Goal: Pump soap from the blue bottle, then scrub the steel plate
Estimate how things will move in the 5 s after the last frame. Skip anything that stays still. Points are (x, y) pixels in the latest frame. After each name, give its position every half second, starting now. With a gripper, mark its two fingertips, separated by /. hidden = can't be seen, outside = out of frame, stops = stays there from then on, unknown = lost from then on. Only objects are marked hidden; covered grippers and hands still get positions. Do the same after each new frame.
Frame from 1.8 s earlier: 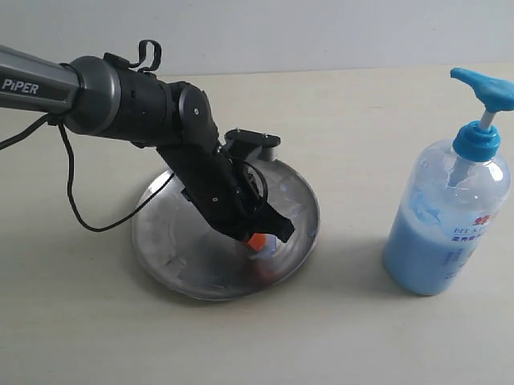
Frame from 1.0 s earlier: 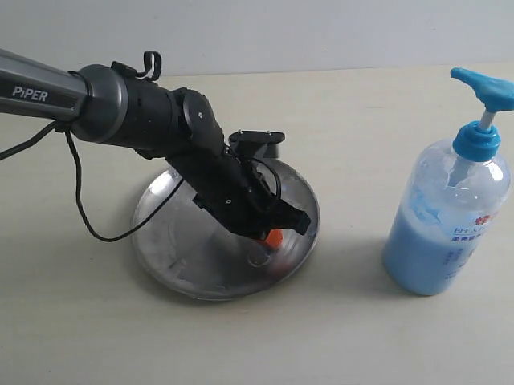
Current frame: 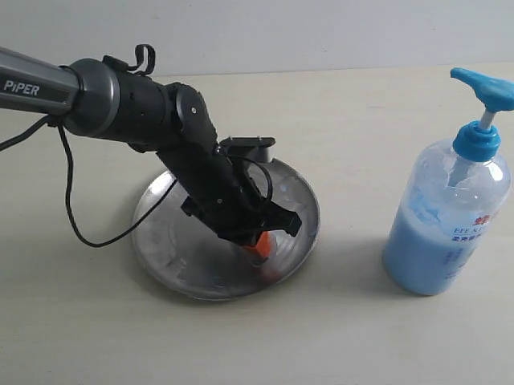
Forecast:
robot's left gripper: (270, 257)/(270, 258) (261, 244)/(262, 244) (260, 257)/(261, 257) (276, 249)/(277, 249) (256, 242)/(257, 243) (261, 260)/(262, 260) (281, 242)/(281, 243) (255, 254)/(256, 254) (268, 250)/(269, 250) (245, 249)/(245, 250) (276, 264)/(277, 265)

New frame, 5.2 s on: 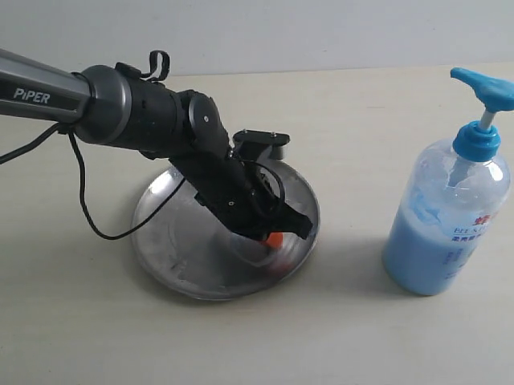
robot's left gripper: (282, 249)/(282, 249) (266, 212)/(267, 213) (263, 162)/(264, 163) (248, 120)/(249, 121) (195, 111)/(196, 111) (39, 68)/(40, 68) outside outside outside outside outside

